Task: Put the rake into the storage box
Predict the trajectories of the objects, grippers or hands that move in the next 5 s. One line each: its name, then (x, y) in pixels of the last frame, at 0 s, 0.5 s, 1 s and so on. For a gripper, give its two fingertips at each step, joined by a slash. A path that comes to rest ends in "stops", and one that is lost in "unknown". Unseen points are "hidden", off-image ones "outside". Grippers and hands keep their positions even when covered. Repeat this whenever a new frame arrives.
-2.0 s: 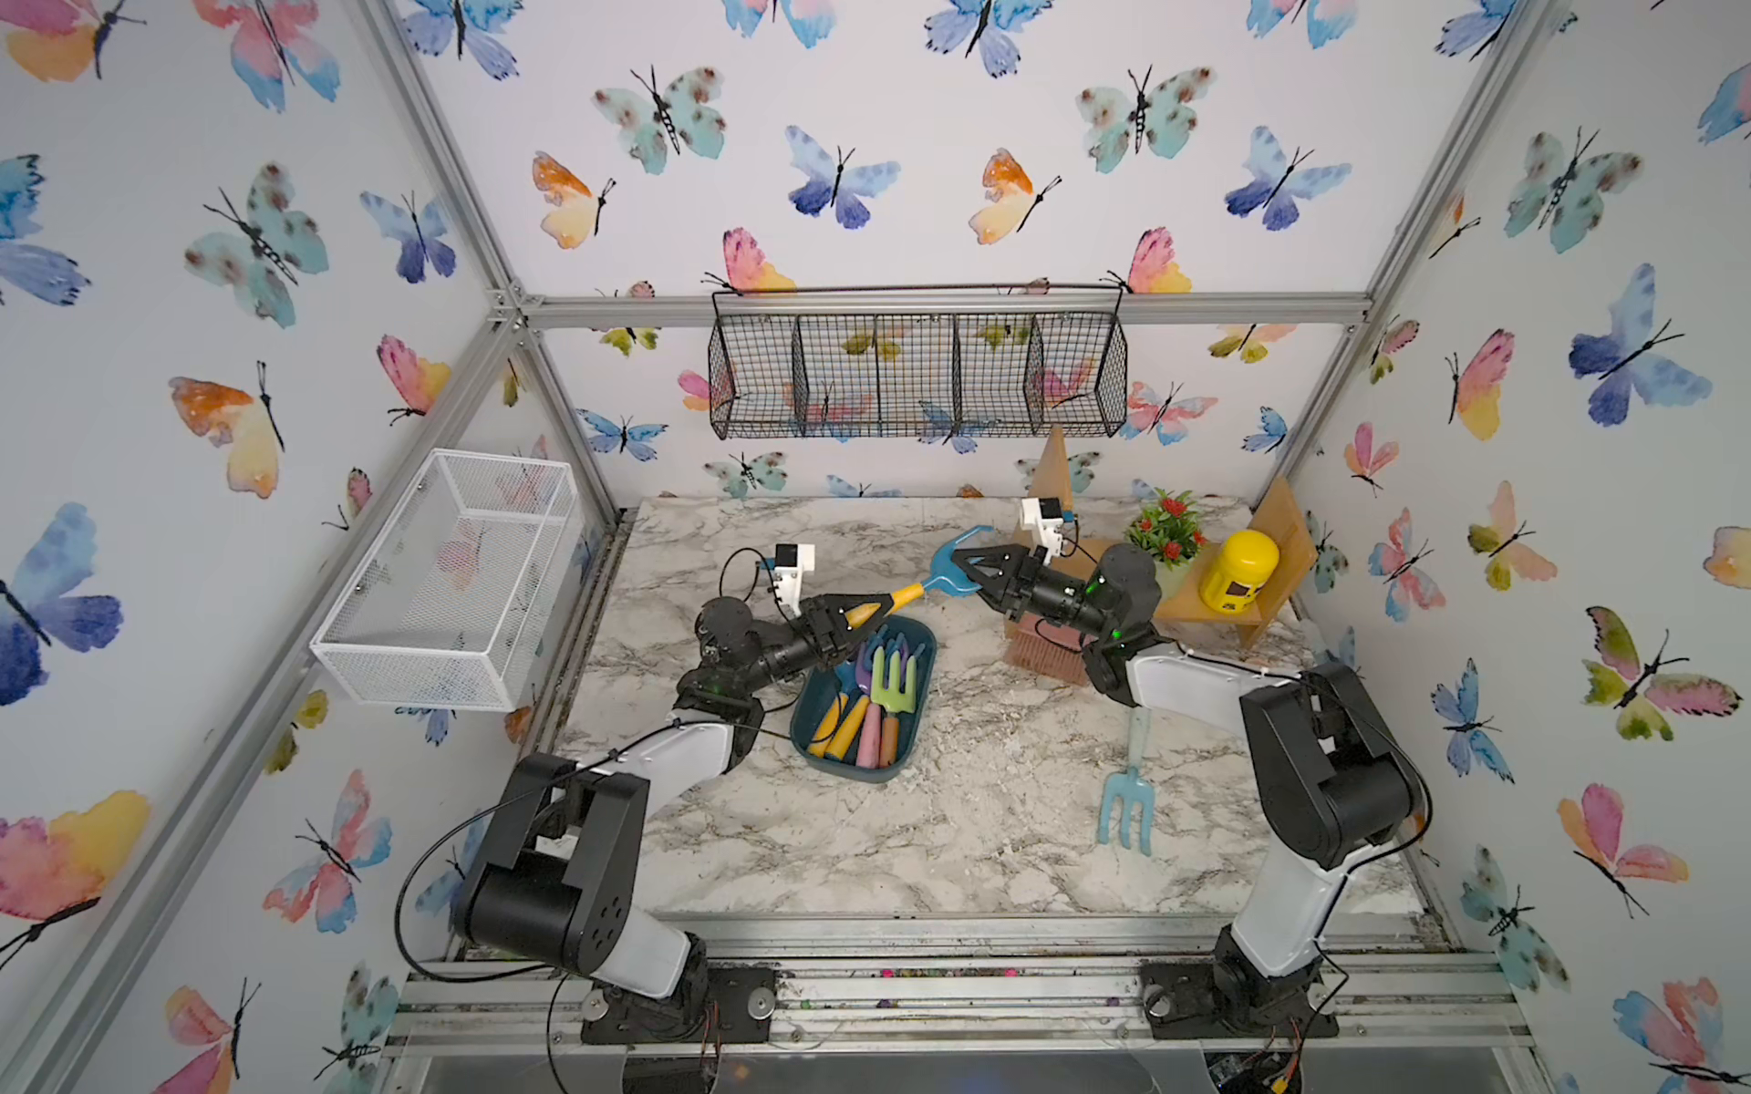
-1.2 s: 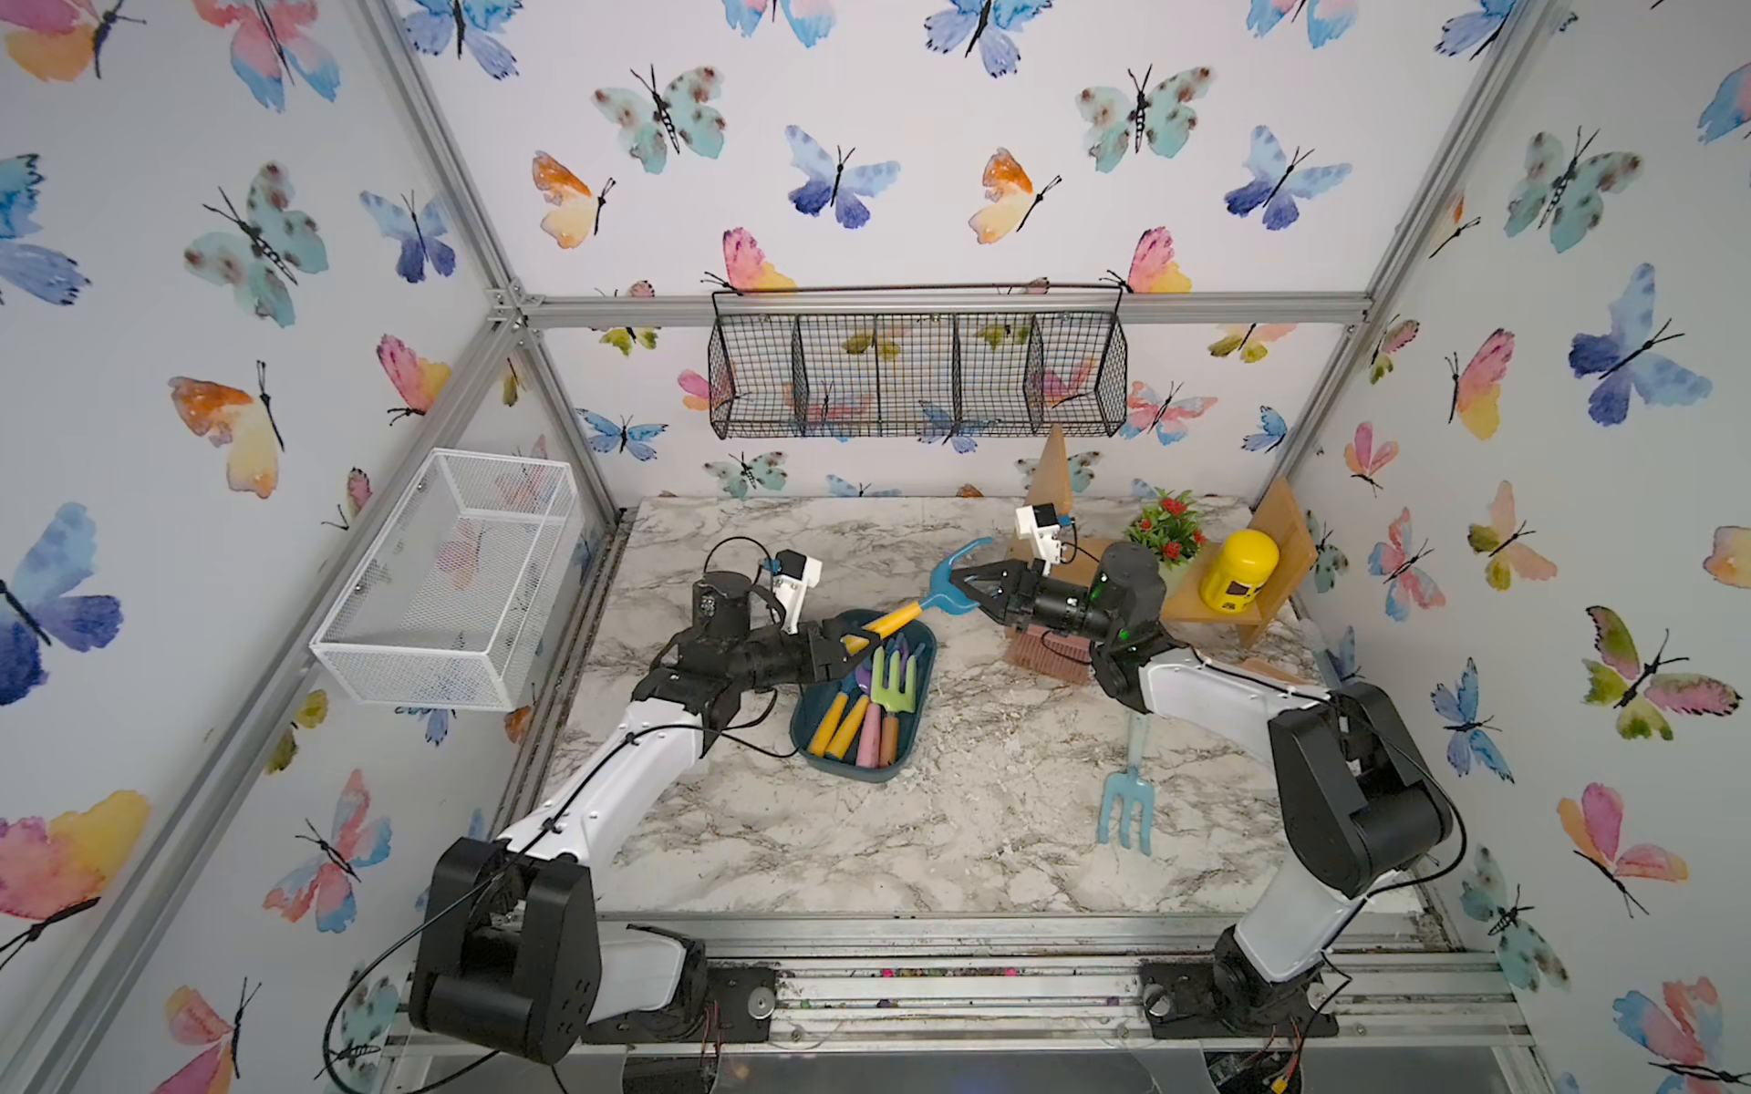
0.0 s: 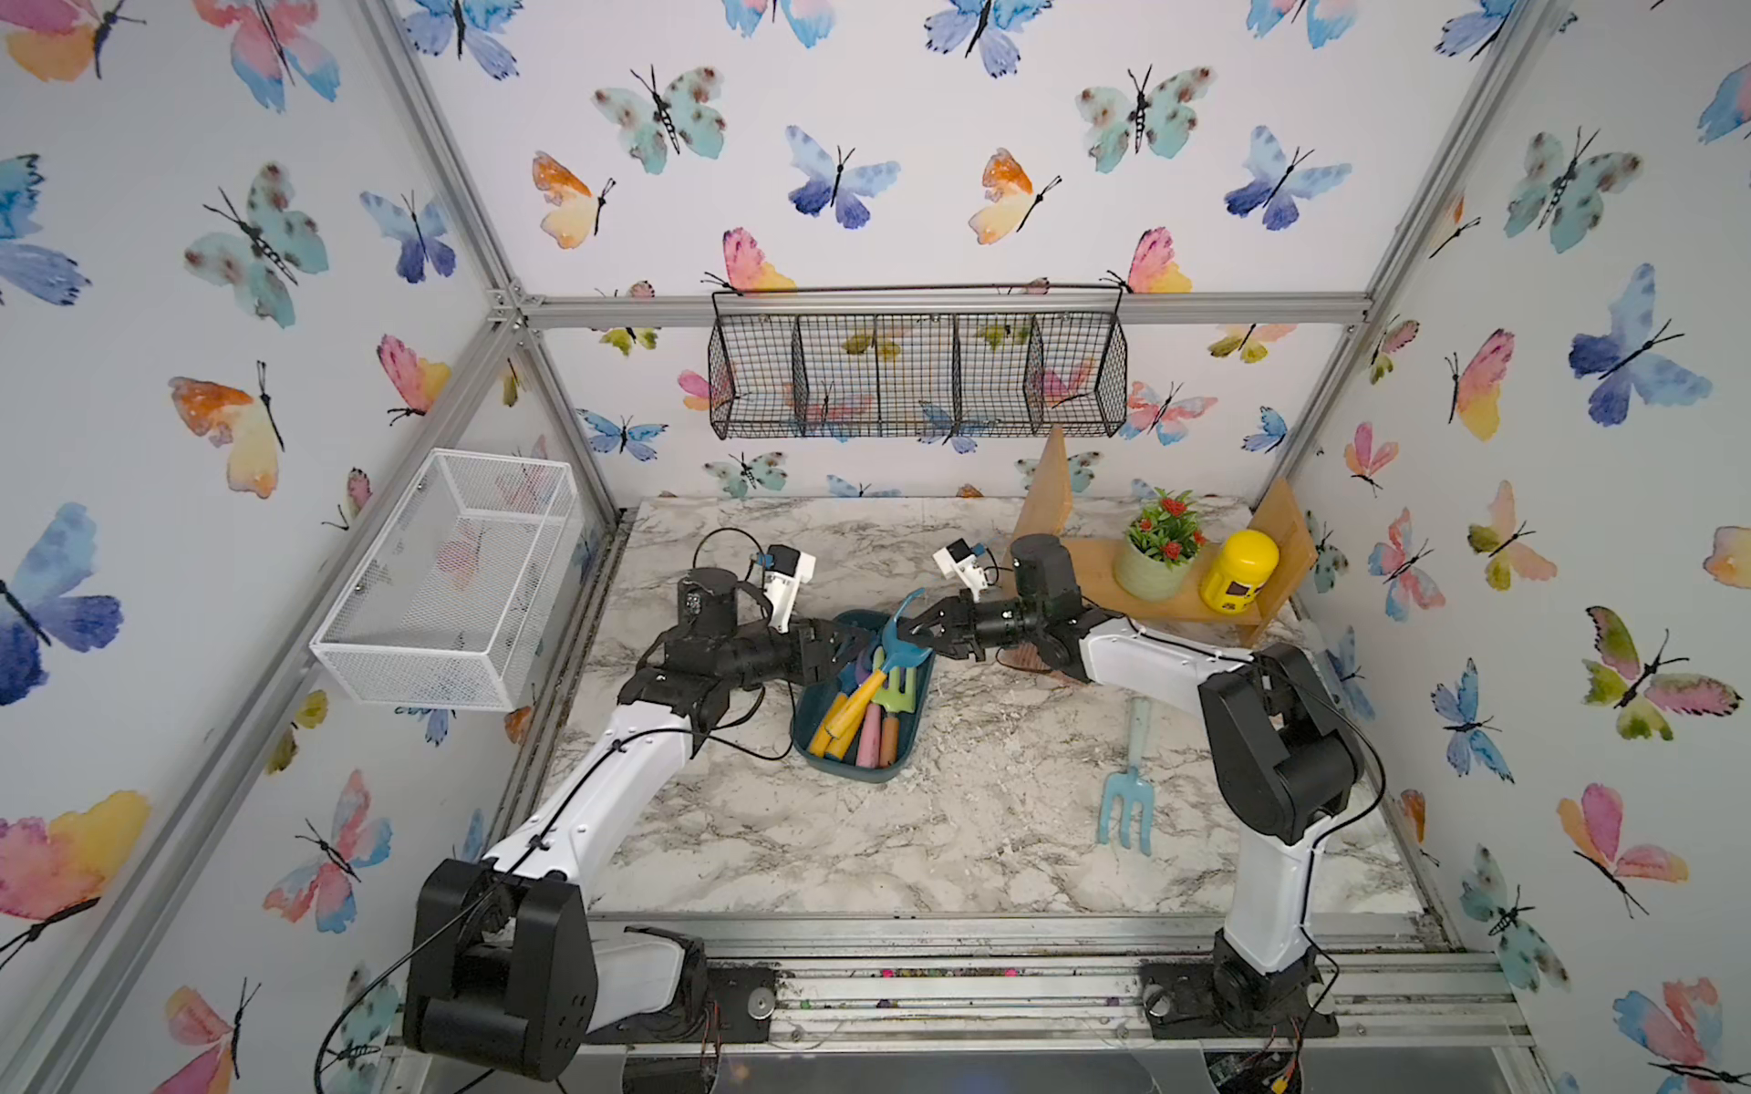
light blue fork with white handle: (1130, 779) (1130, 779) (1130, 779) (1130, 779) (1130, 779) (1130, 779) (1127, 778) (1102, 765) (1026, 732) (960, 709) (931, 725)
left gripper: (859, 640)/(854, 662) (862, 640)/(856, 662) (862, 640)/(856, 662) (862, 638)/(856, 660) (862, 634)/(856, 655) (862, 635)/(856, 656) (862, 636)/(856, 656) (871, 635)/(865, 656) (904, 636)/(898, 655) (930, 637)/(924, 654) (928, 637)/(920, 654)
right gripper: (897, 626)/(900, 635) (886, 645)/(892, 656) (877, 639)/(885, 656) (894, 622)/(900, 652) (1007, 631)/(1003, 669) (1091, 677)/(1078, 715) (1110, 719)/(1109, 748) (1092, 737)/(1107, 752) (1010, 709)/(1021, 720) (939, 689)/(948, 697) (912, 701)/(925, 709)

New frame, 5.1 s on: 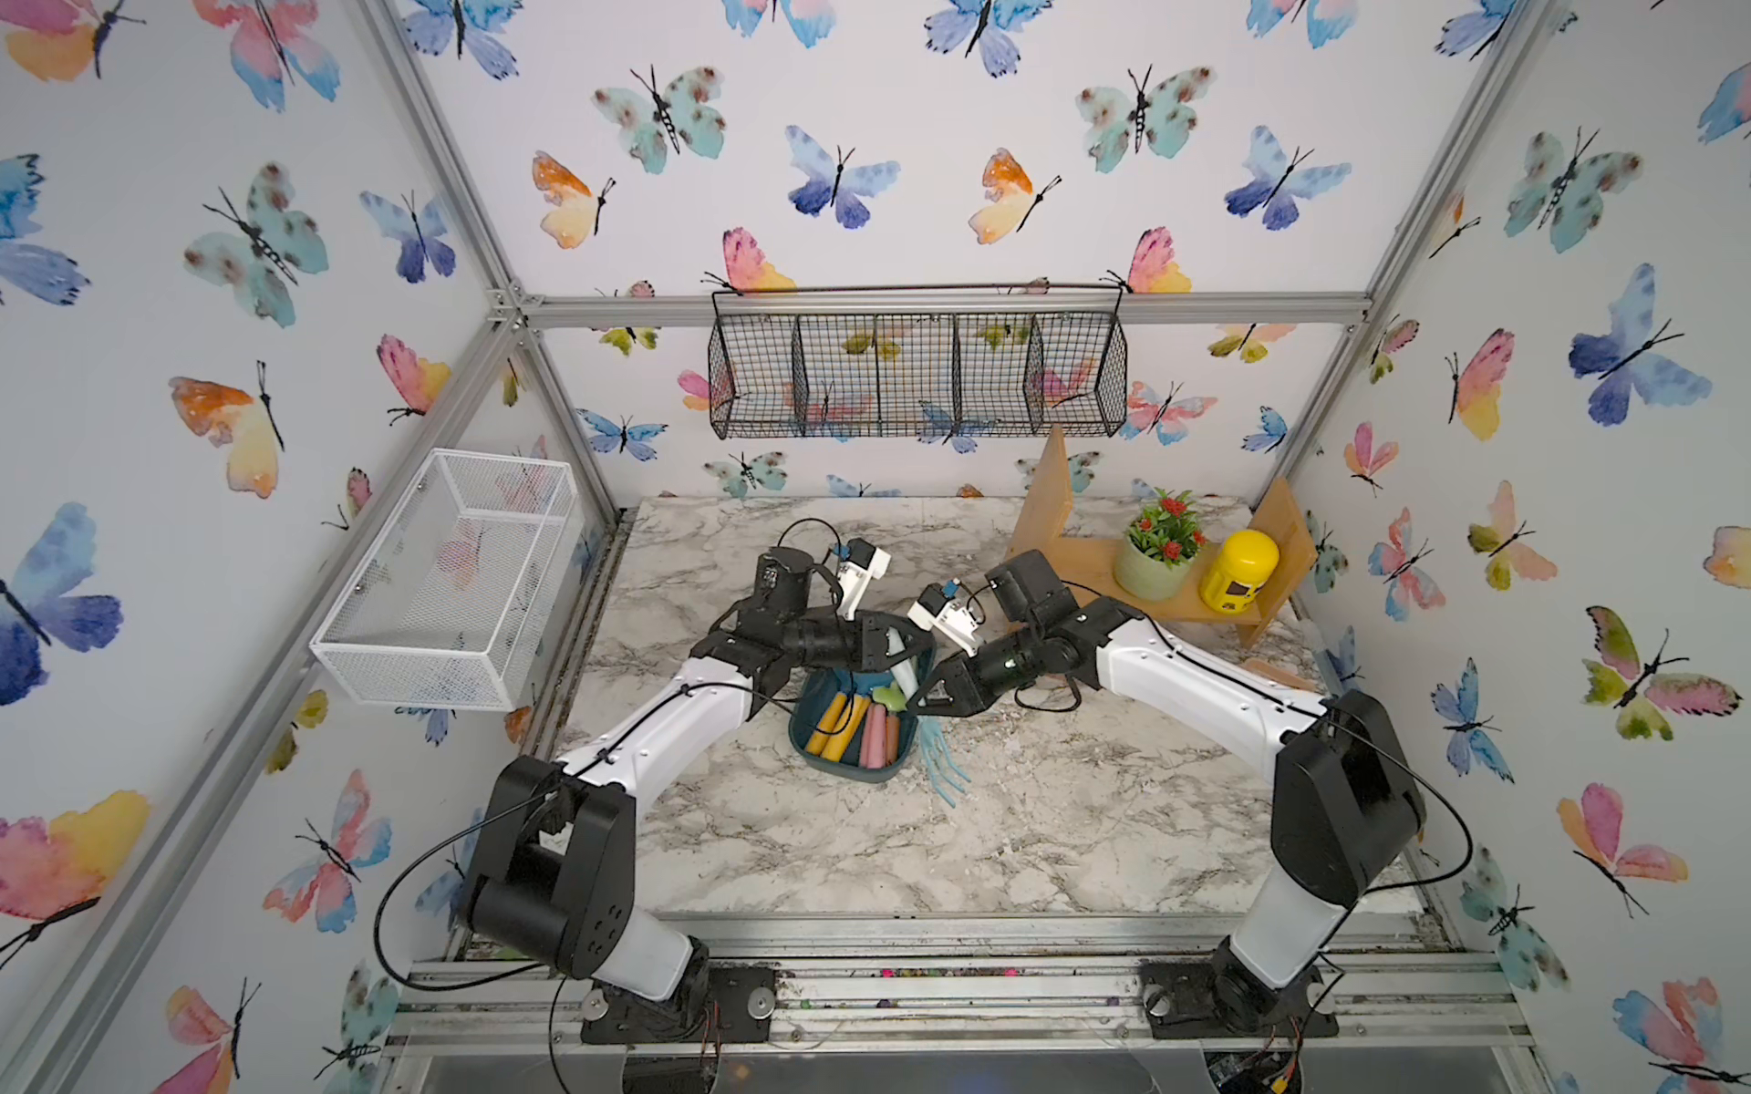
light blue fork with white handle: (928, 728) (903, 703) (842, 632) (855, 615) (862, 613) (862, 613) (866, 622) (886, 628) (897, 647) (906, 654) (911, 662)
left gripper: (928, 637)/(919, 654) (884, 629)/(878, 643) (799, 567)/(790, 595) (800, 554)/(789, 585) (807, 549)/(794, 579) (810, 544)/(799, 577) (817, 578)/(805, 605) (813, 600)/(803, 619) (835, 616)/(822, 638) (867, 637)/(854, 654) (875, 648)/(865, 662)
right gripper: (908, 703)/(922, 711) (922, 648)/(925, 684) (924, 626)/(928, 659) (915, 609)/(926, 640) (908, 604)/(916, 637) (903, 618)/(911, 632) (909, 622)/(917, 632) (935, 625)/(941, 633) (943, 636)/(949, 645) stops

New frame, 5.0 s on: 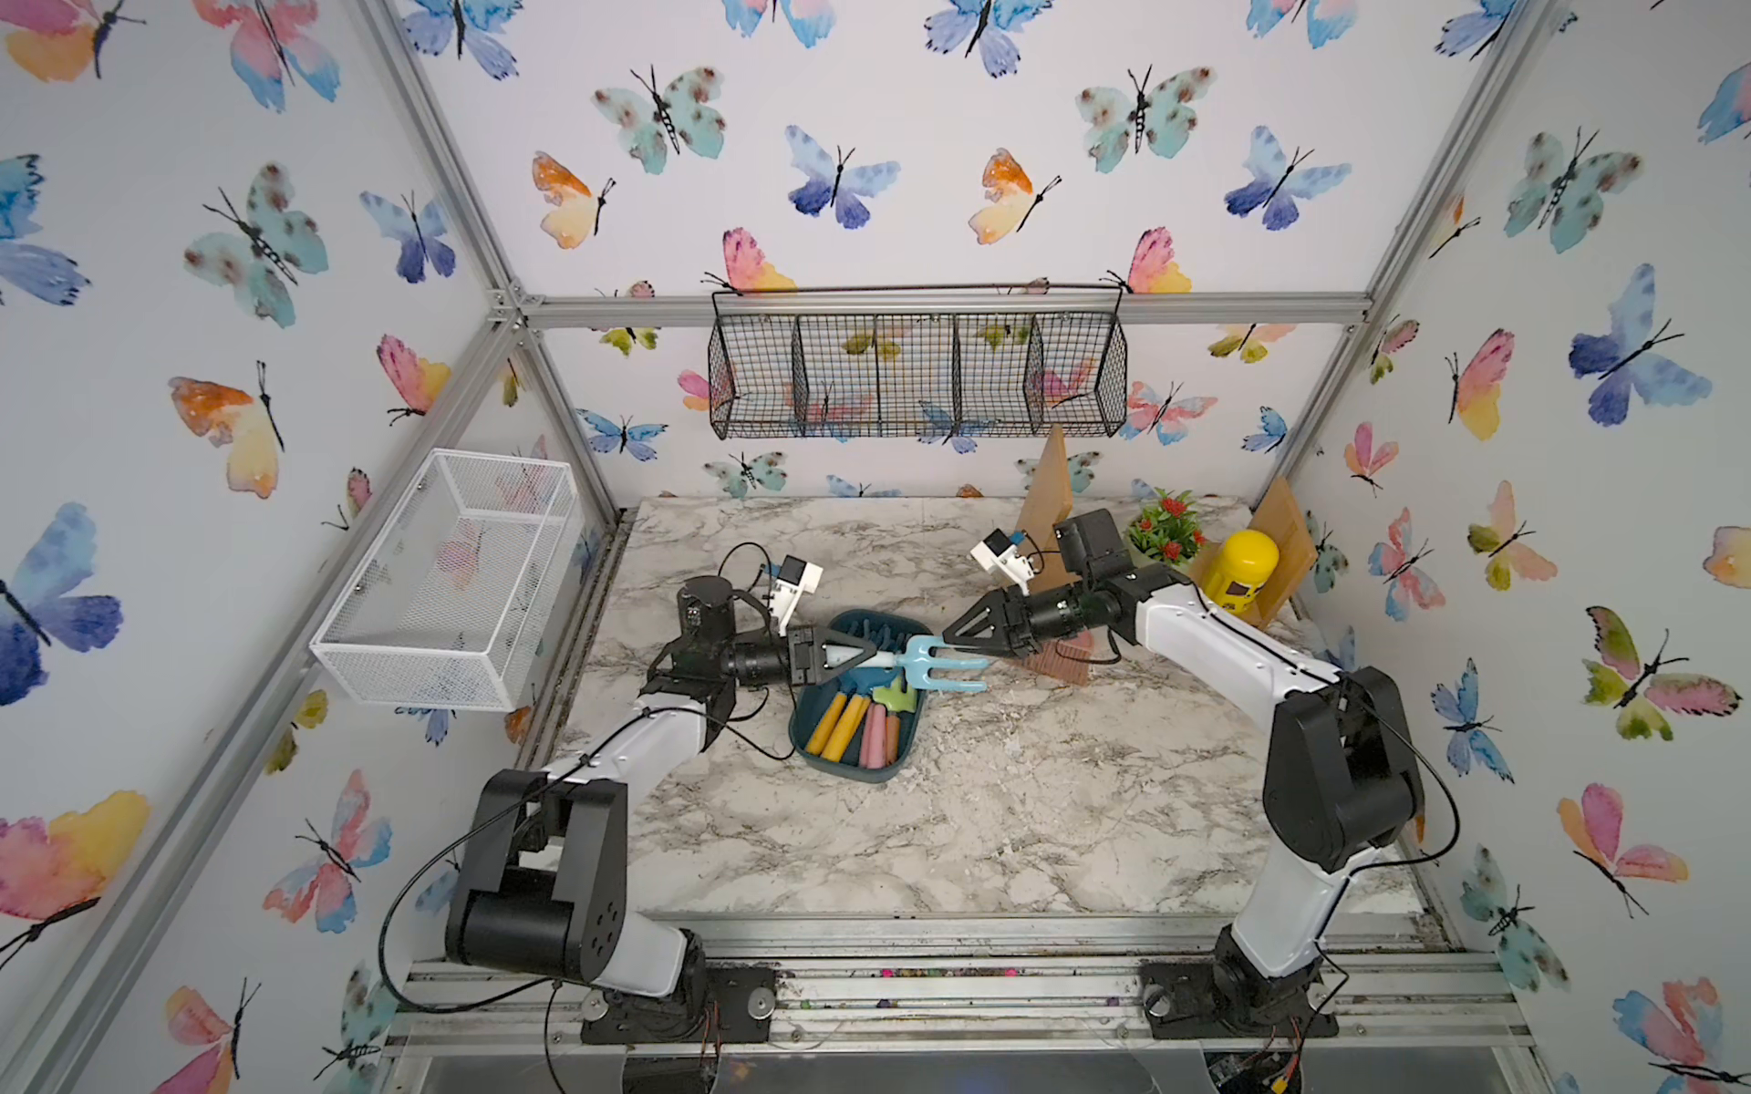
light blue fork with white handle: (911, 662) (854, 596) (878, 597) (904, 601) (914, 592) (920, 591) (918, 604) (911, 622) (904, 638) (896, 648) (892, 658)
left gripper: (875, 648)/(865, 662) (818, 591)/(815, 602) (848, 592)/(844, 604) (881, 595)/(875, 609) (889, 589)/(884, 602) (898, 586)/(888, 604) (883, 599)/(872, 619) (861, 617)/(850, 639) (891, 638)/(878, 661) (907, 658)/(894, 680) (906, 672)/(892, 694)
right gripper: (941, 635)/(949, 648) (990, 610)/(1001, 629) (968, 606)/(977, 628) (945, 603)/(951, 627) (944, 582)/(944, 609) (944, 578)/(948, 594) (939, 585)/(945, 597) (933, 596)/(939, 607) (923, 603)/(928, 614) (920, 598)/(929, 614) (927, 586)/(943, 610)

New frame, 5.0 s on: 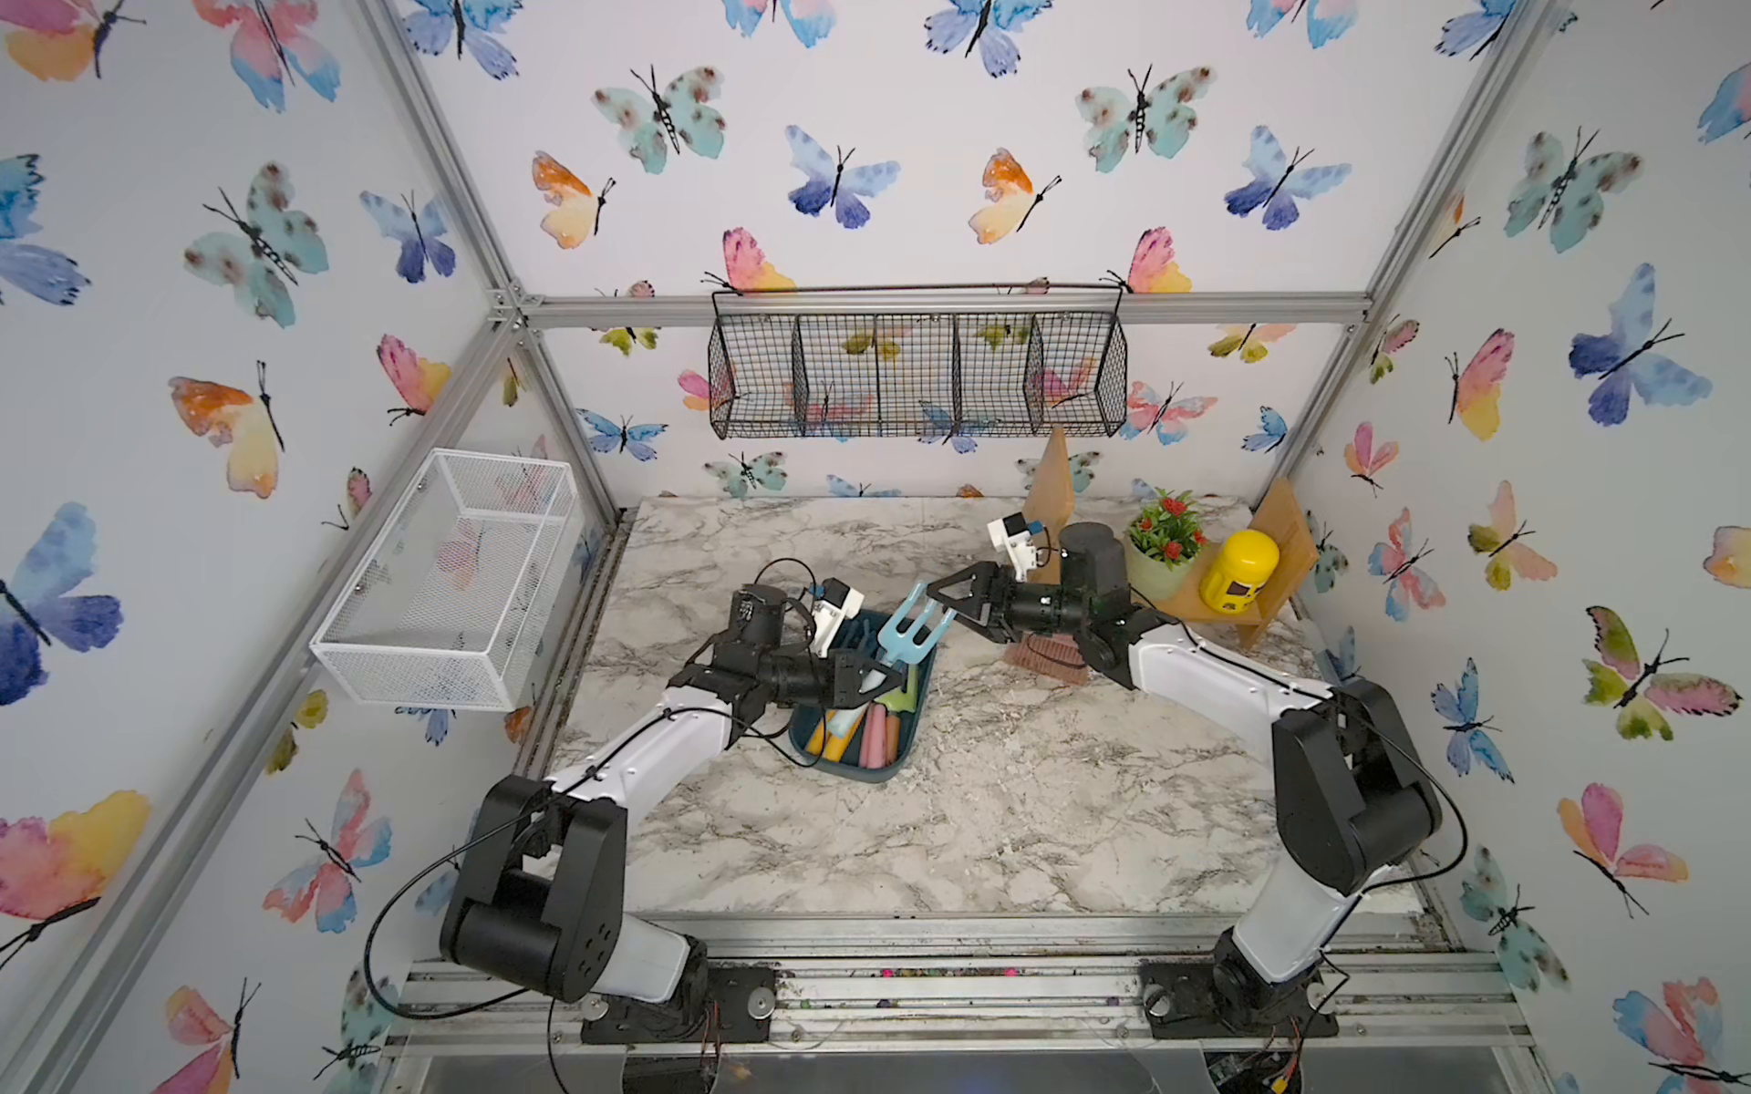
light blue fork with white handle: (892, 659) (884, 676) (884, 679) (872, 682) (869, 689) stops
left gripper: (906, 673)/(892, 695) (897, 689)/(880, 706) (899, 691)/(882, 708) (885, 688)/(874, 708) (869, 679)/(876, 705) (852, 651)/(857, 683) (715, 659)/(769, 658) (584, 709)/(686, 655) (558, 729)/(655, 663) (551, 748)/(640, 673) (586, 741)/(678, 683)
right gripper: (928, 585)/(944, 610) (981, 580)/(1000, 605) (985, 585)/(1004, 610) (984, 589)/(1003, 613) (982, 592)/(1001, 616) (993, 599)/(1011, 624) (1080, 633)/(1131, 650) (1153, 663)/(1245, 673) (1161, 667)/(1256, 680) (1147, 663)/(1245, 677) (1144, 662)/(1242, 676)

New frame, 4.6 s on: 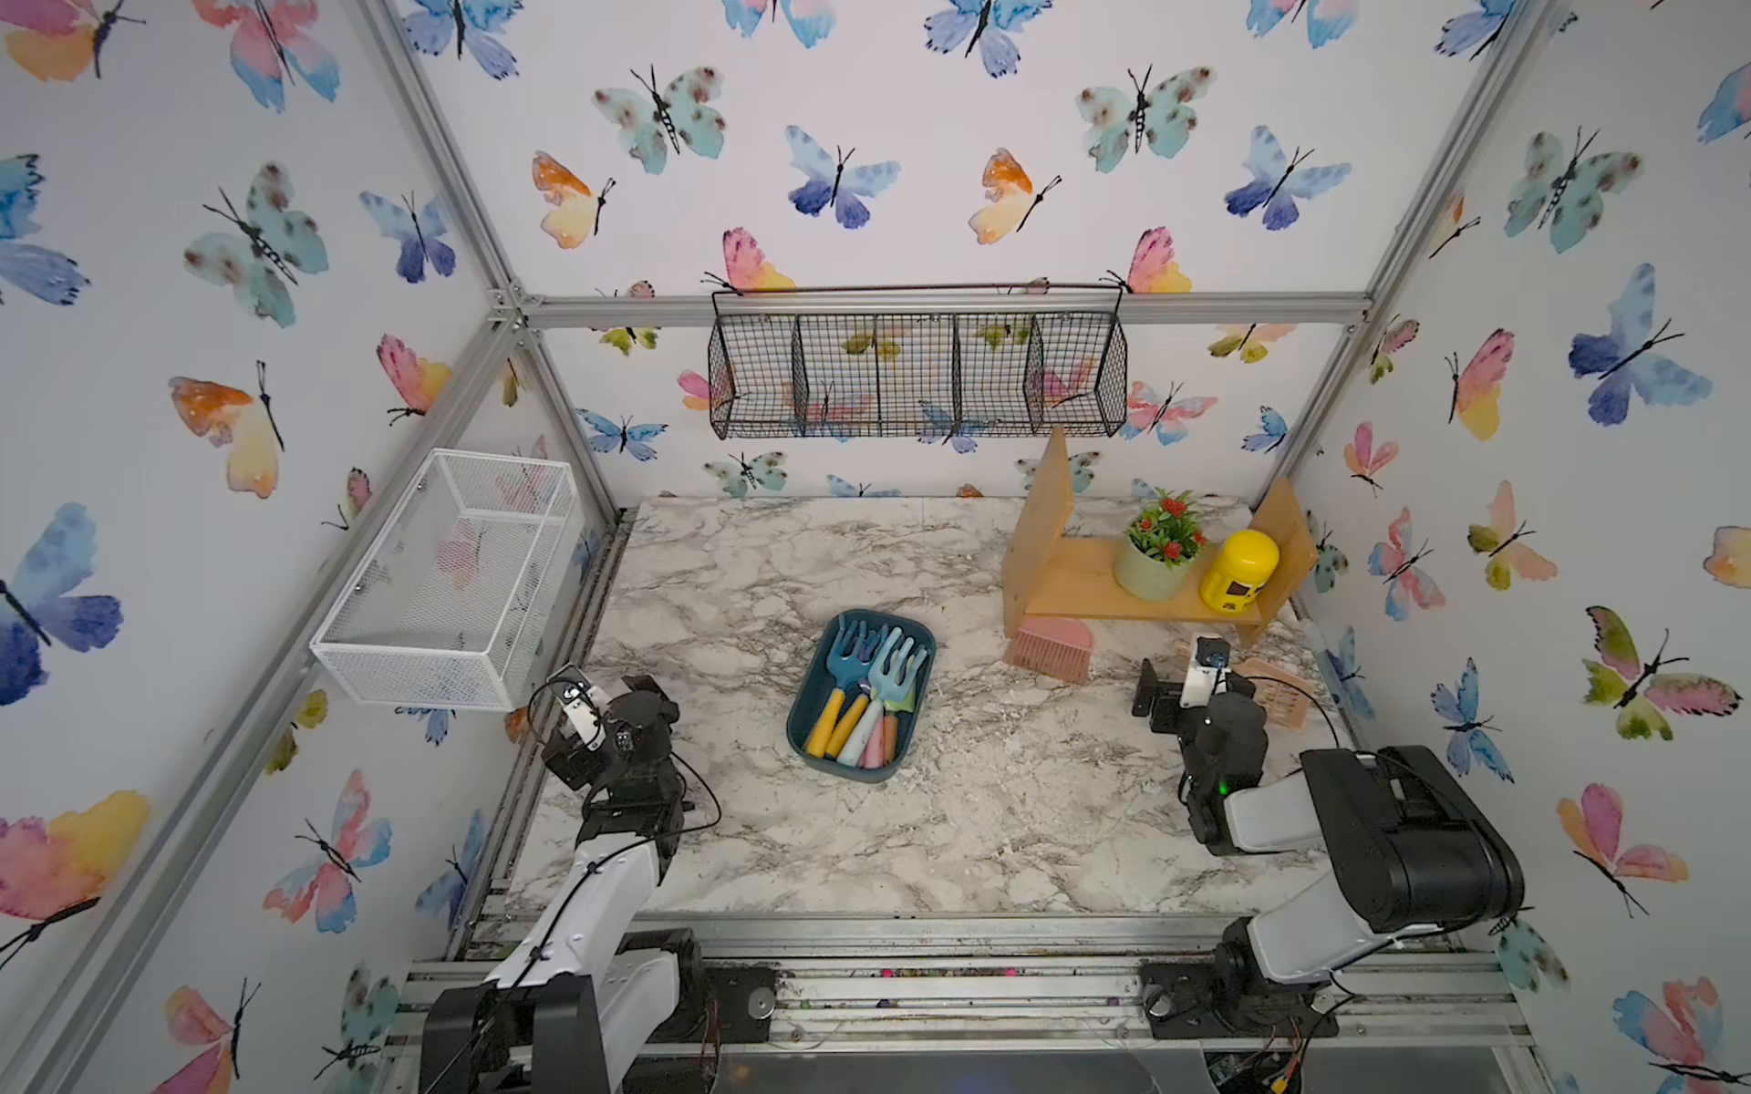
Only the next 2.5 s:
left gripper: (550, 752)/(638, 676) (595, 738)/(688, 685) (640, 725)/(739, 695) (638, 702)/(737, 671) stops

